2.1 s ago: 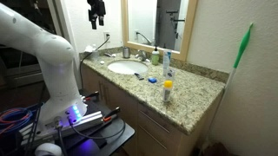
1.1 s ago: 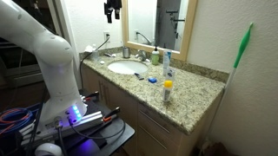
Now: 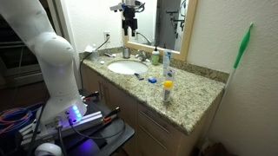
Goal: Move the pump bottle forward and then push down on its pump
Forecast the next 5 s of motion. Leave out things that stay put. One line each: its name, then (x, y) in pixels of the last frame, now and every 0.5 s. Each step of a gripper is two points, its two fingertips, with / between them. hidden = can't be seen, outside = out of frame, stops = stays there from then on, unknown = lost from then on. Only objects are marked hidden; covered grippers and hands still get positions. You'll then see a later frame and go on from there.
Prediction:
gripper: (134, 36)/(127, 35) (147, 36)/(141, 35) (150, 40)/(145, 38) (154, 44)/(149, 41) (157, 47)/(152, 45) (158, 47)/(153, 45) (158, 47)/(153, 45) (157, 48)/(152, 45) (157, 47)/(154, 46) (156, 46)/(155, 45) (155, 45)/(155, 45)

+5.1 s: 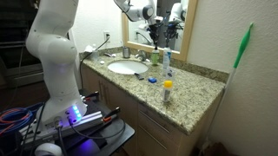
green pump bottle: (155, 55) (154, 56) (152, 58) stops
gripper: (156, 44)/(155, 44) (154, 46)/(154, 46) (151, 45)/(151, 45) (151, 47)/(150, 46) (151, 47)/(150, 46) (153, 47)/(149, 43) (152, 47)/(148, 44) (150, 48)/(146, 45) (149, 48)/(147, 46) stops

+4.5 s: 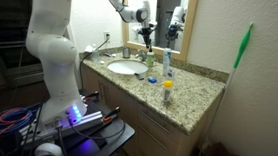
gripper: (148, 48)/(148, 48) (148, 48)/(148, 48) (147, 52)/(147, 52) (149, 59)/(148, 58) (149, 47)/(145, 44) (152, 40)/(147, 36) (151, 44)/(149, 40) (150, 47)/(150, 44) (150, 48)/(151, 45) (150, 49)/(150, 46) (150, 49)/(151, 48)

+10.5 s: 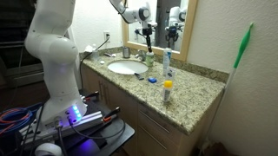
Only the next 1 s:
gripper: (150, 50)/(149, 49) (151, 47)/(150, 44) (151, 46)/(150, 43)

